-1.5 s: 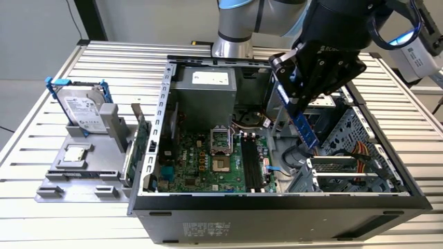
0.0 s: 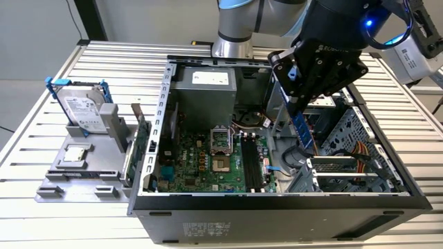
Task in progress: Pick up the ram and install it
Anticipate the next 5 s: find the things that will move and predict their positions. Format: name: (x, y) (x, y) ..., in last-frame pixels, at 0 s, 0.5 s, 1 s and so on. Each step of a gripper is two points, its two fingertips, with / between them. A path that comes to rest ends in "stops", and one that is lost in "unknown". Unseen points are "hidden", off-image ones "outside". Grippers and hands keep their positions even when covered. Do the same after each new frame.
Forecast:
blue RAM stick: (296, 116) (295, 116) (295, 116) (294, 116) (294, 116) (294, 116) (292, 117) (291, 120) (290, 123) (289, 127) (287, 131)
gripper: (294, 111)/(294, 111) (294, 111)/(294, 111) (294, 111)/(294, 111) (294, 111)/(294, 111) (294, 111)/(294, 111) (293, 111)/(293, 111) (292, 114)/(292, 114) (291, 117)/(291, 117) (290, 120)/(290, 120) (288, 123)/(288, 123) (286, 127)/(286, 127)

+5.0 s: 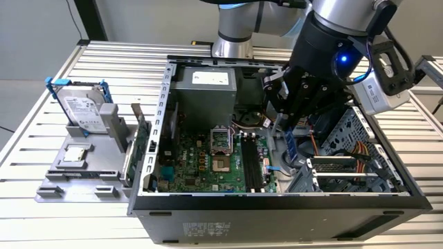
blue RAM stick: (287, 131) (287, 132) (286, 134) (283, 135) (281, 137) (279, 139) (277, 139) (275, 138) (273, 139) stops
gripper: (286, 127)/(286, 127) (286, 128)/(286, 128) (286, 130)/(286, 130) (283, 135)/(283, 135) (281, 136)/(281, 136) (279, 136)/(279, 136) (277, 134)/(277, 134) (274, 133)/(274, 133) (273, 134)/(273, 134) (272, 135)/(272, 135) (270, 137)/(270, 137)

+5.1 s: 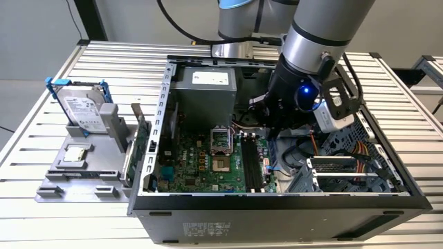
blue RAM stick: (271, 142) (270, 144) (269, 145) (268, 146) (266, 147) (266, 148) stops
gripper: (270, 138)/(270, 138) (269, 140)/(269, 140) (268, 142)/(268, 142) (267, 142)/(267, 142) (266, 143)/(266, 143) (265, 144)/(265, 144) stops

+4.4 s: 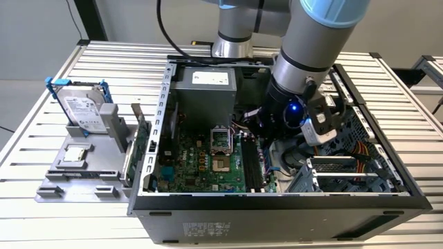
blue RAM stick: (265, 150) (265, 151) (265, 152) (264, 153) (264, 154) (264, 155) (263, 156) (263, 157) (262, 158) stops
gripper: (264, 146)/(264, 146) (264, 147)/(264, 147) (264, 148)/(264, 148) (263, 150)/(263, 150) (263, 151)/(263, 151) (263, 152)/(263, 152) (262, 153)/(262, 153) (261, 154)/(261, 154) stops

